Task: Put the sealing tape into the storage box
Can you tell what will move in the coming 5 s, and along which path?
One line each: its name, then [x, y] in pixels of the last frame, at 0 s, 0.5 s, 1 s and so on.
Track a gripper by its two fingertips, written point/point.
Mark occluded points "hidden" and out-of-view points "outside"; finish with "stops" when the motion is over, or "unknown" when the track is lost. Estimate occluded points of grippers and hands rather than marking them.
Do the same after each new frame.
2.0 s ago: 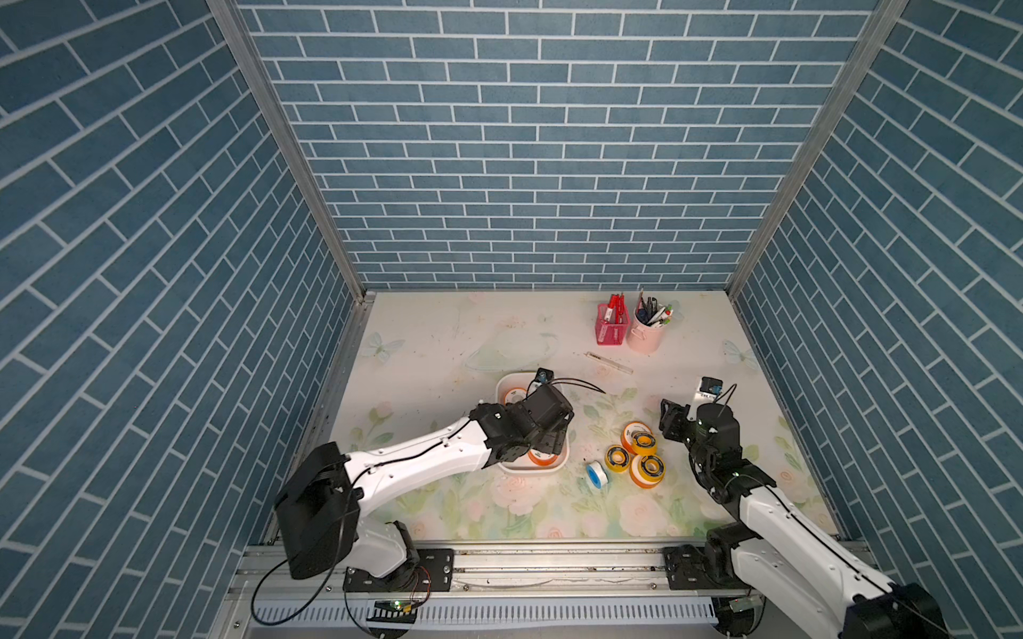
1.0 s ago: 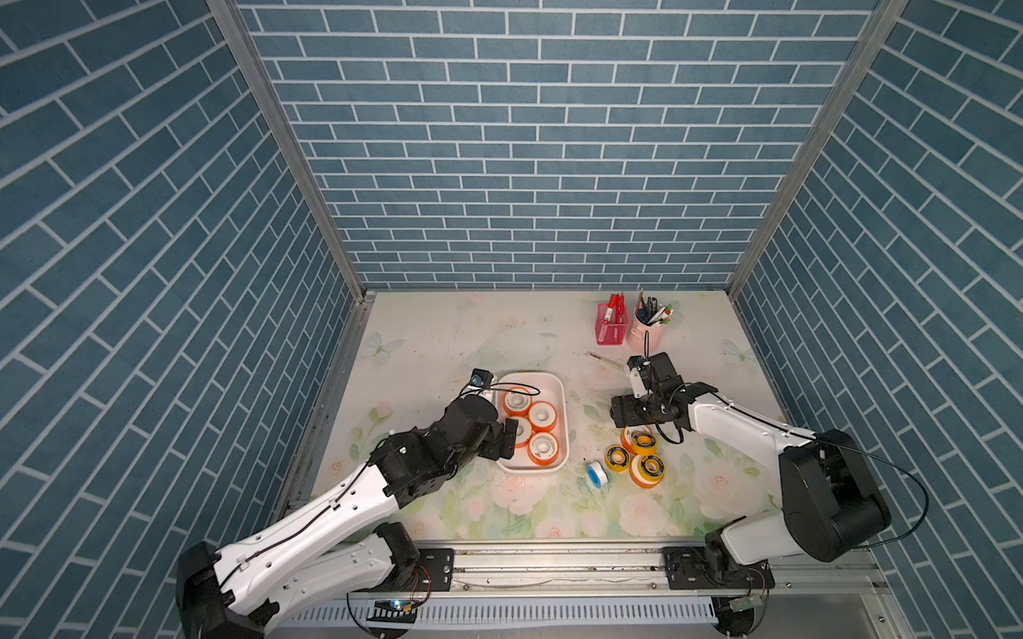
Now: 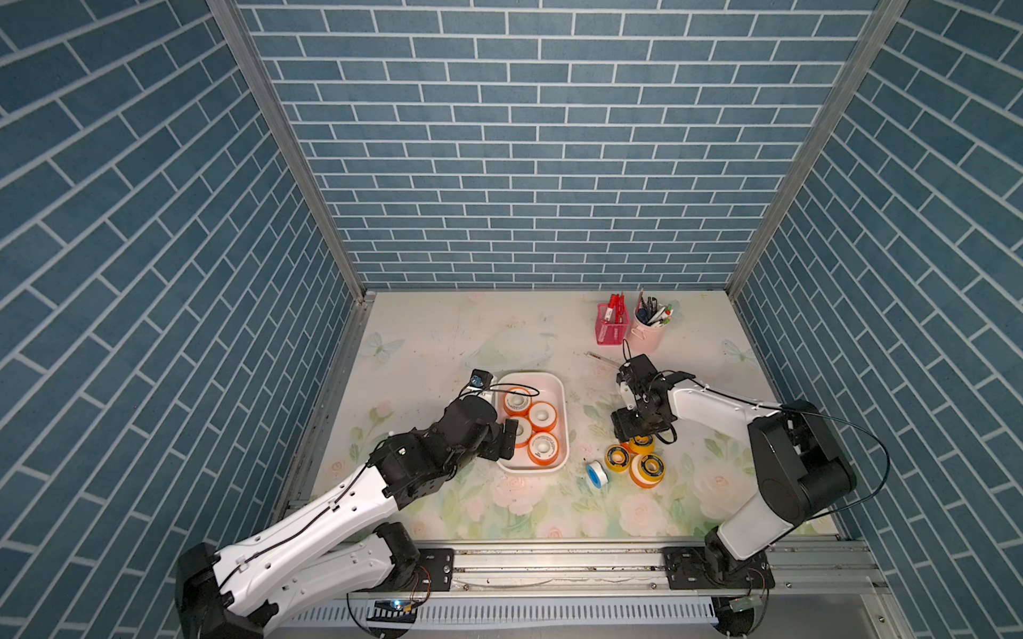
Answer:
orange and white tape roll: [636, 436] [614, 416] [576, 394] hidden [518, 395] stops
robot's right gripper: [617, 435]/[643, 428] [595, 409]/[620, 402] [558, 390]/[582, 379] [512, 388]/[535, 375] [502, 395]/[524, 381] [502, 399]/[525, 385] [502, 393]/[528, 377] [536, 405]/[539, 403] [530, 406]/[532, 405] [525, 403]/[528, 401] [525, 396]/[533, 391]

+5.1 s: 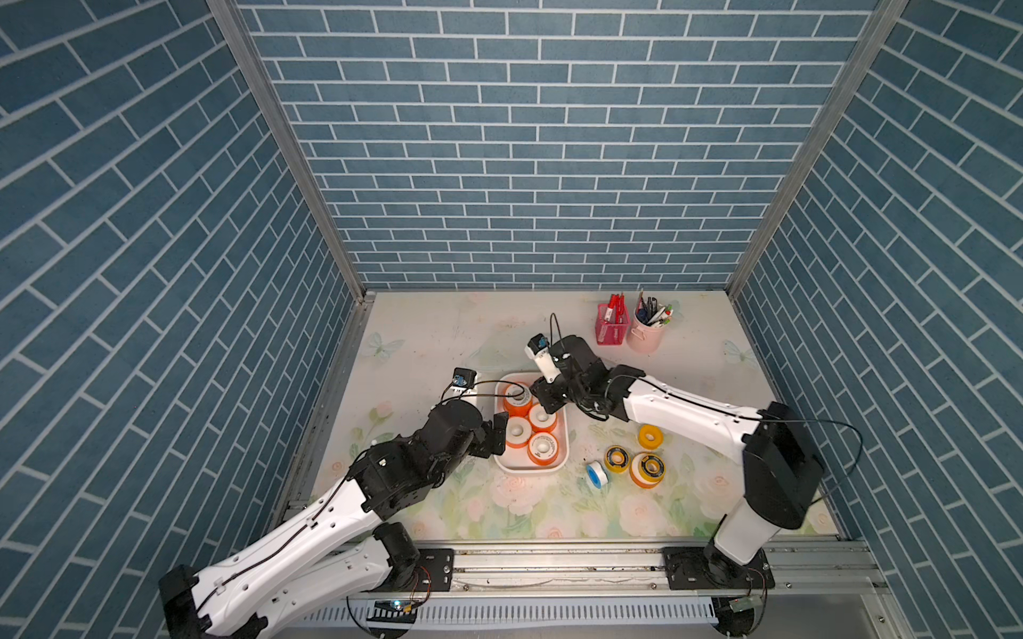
robot's left gripper: [466, 408]/[508, 416] [502, 415]/[539, 428] [617, 438]/[651, 461] [631, 450]/[663, 477] [624, 438]/[654, 460] [623, 436]/[652, 457] [625, 440]/[646, 455] [620, 426]/[641, 440] [604, 413]/[629, 425] [618, 426]/[646, 446] [620, 439]/[647, 461]
robot's right gripper: [531, 389]/[540, 384] [632, 389]/[647, 388] [683, 405]/[702, 413] [680, 406]/[700, 415] [677, 405]/[697, 413] stops

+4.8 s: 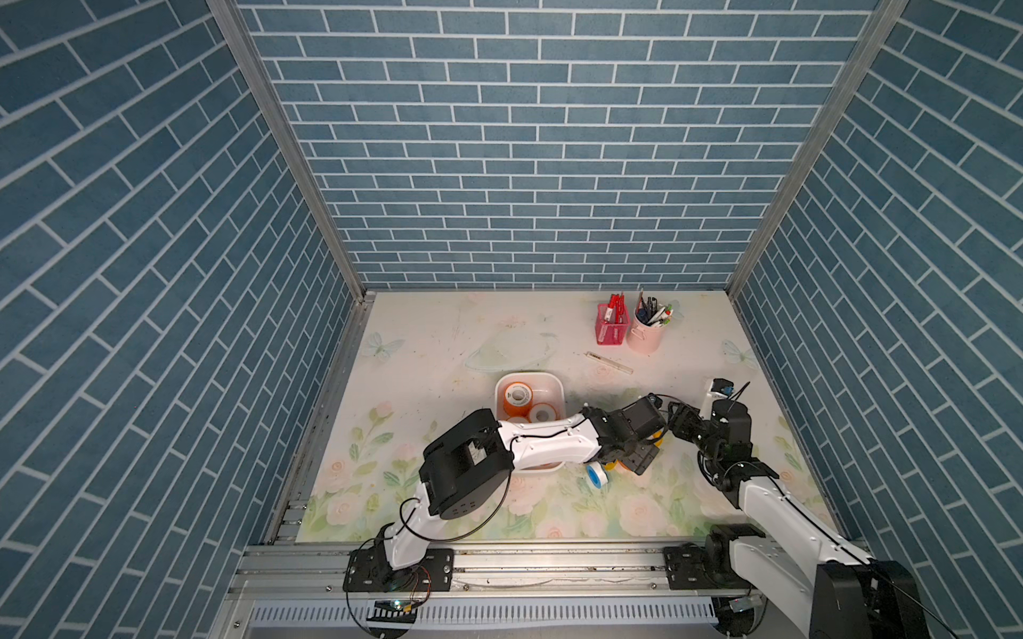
robot's left gripper: [621, 434]/[648, 455] [621, 443]/[648, 466] [629, 444]/[654, 465] [628, 443]/[655, 465] [627, 445]/[652, 466] [621, 442]/[648, 463] [552, 413]/[582, 424] [529, 414]/[557, 421] stops

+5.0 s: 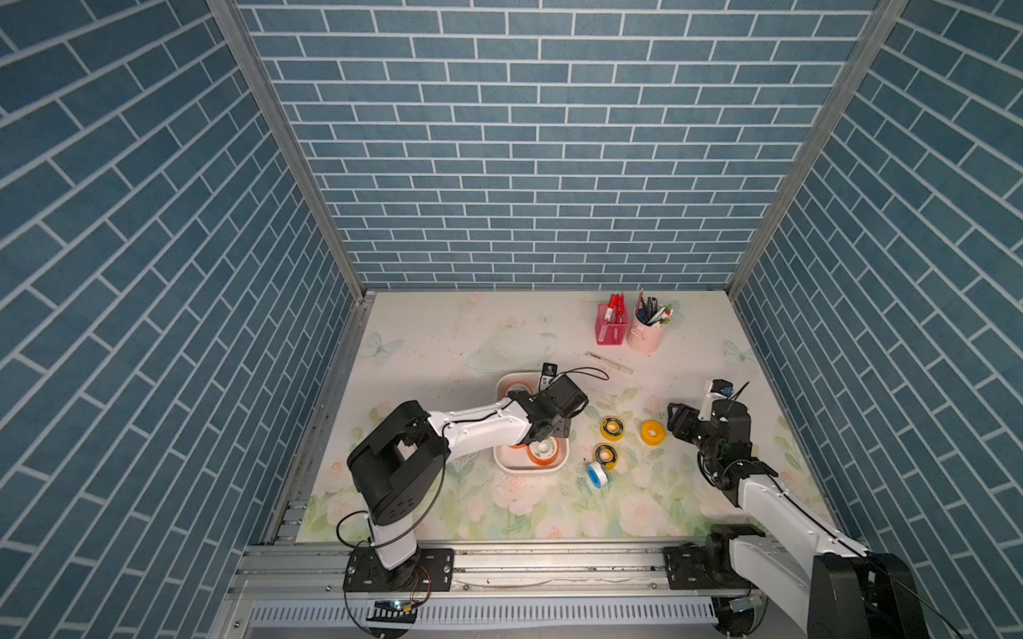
robot's left gripper: [528, 411]/[560, 417] [528, 409]/[559, 414] [484, 397]/[519, 399] [454, 404]/[491, 405] [454, 404]/[492, 405] [454, 404]/[491, 405] [455, 405]/[492, 406] [455, 405]/[492, 406] [452, 404]/[490, 405] [444, 400]/[483, 399] [442, 400]/[481, 398]
robot's right gripper: [669, 406]/[691, 414] [668, 406]/[689, 415] [655, 399]/[679, 406] [637, 410]/[666, 414] [634, 425]/[665, 428] [636, 428]/[660, 429] [634, 430]/[657, 431] [633, 433]/[654, 433] [597, 399]/[617, 396] [519, 411]/[538, 402] [503, 425]/[522, 414]

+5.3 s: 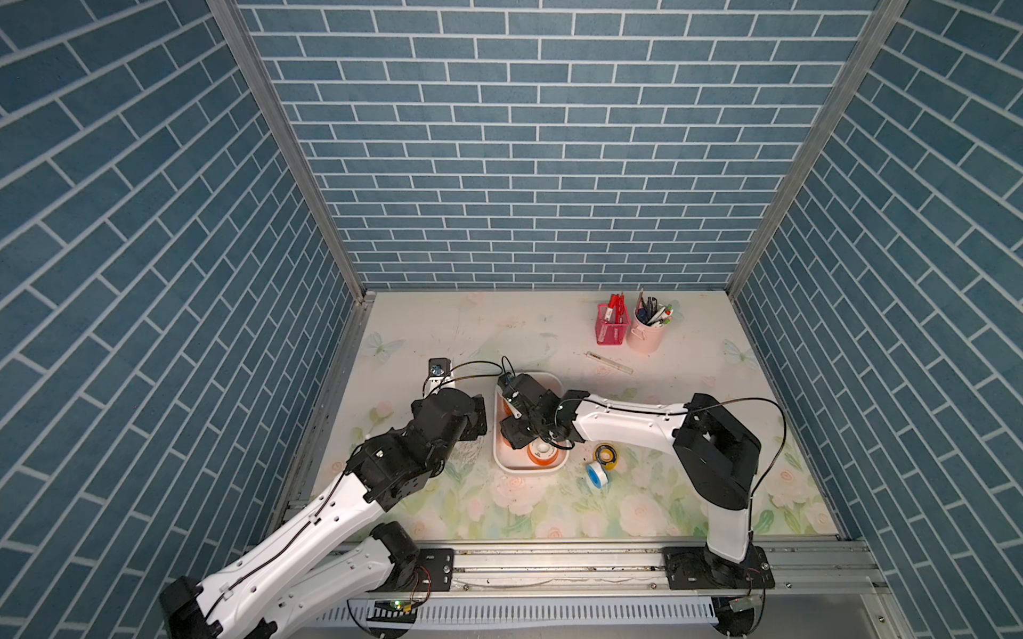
robot's left gripper: [442, 400]/[481, 398] [443, 400]/[481, 399] [443, 400]/[482, 399] [444, 400]/[482, 399] [538, 400]/[574, 409] [604, 418]/[638, 432] [601, 427]/[632, 441] [601, 425]/[626, 435] [604, 420]/[625, 429] [583, 415]/[606, 423] [538, 431]/[562, 438]
robot's right gripper: [502, 433]/[521, 421] [501, 433]/[521, 419] [498, 432]/[519, 417] [535, 401]/[559, 388] [657, 402]/[684, 405] [668, 412]/[694, 419] [666, 410]/[693, 417] [665, 410]/[692, 417] [664, 410]/[691, 417] [659, 413]/[685, 419] [655, 410]/[680, 415]

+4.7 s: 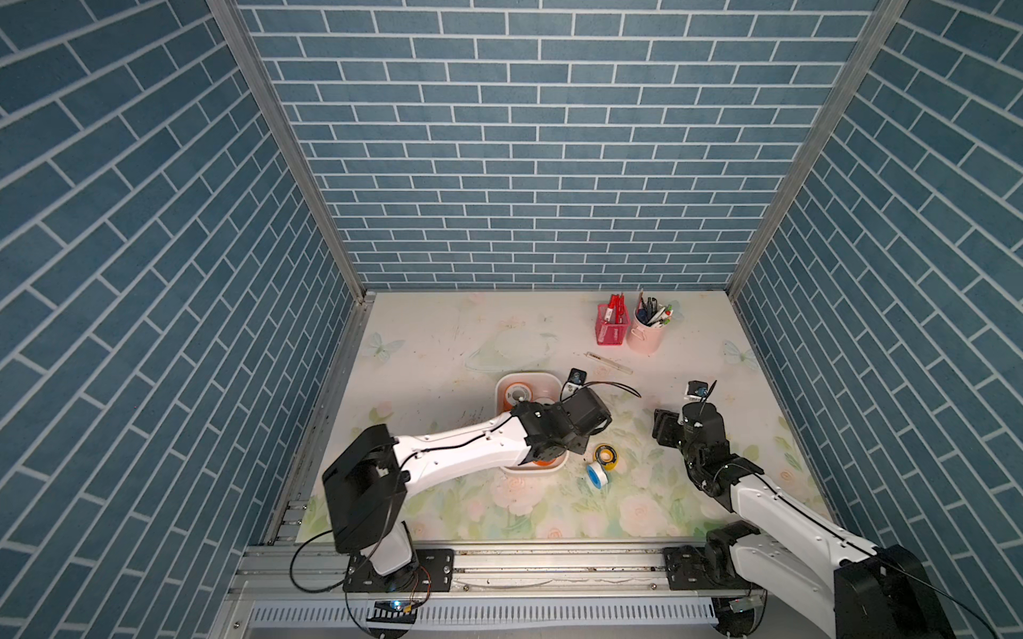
blue and white tape roll: [596, 474] [596, 474] [596, 474] [596, 474] [596, 474] [596, 474] [596, 474] [601, 484] [610, 499] [623, 520] [635, 540]
robot's left gripper: [559, 418]/[583, 426] [530, 440]/[554, 446] [531, 442]/[554, 448] [528, 443]/[558, 450] [521, 422]/[555, 428] [474, 406]/[511, 409] [470, 412]/[506, 417] stops
robot's right gripper: [656, 411]/[682, 417] [655, 409]/[680, 414] [656, 407]/[681, 412] [656, 407]/[681, 412] [645, 406]/[674, 411] [605, 422]/[632, 418] [588, 447]/[614, 438] [589, 451]/[614, 442] [594, 457]/[616, 449] [598, 456]/[617, 449] [594, 443]/[614, 436]

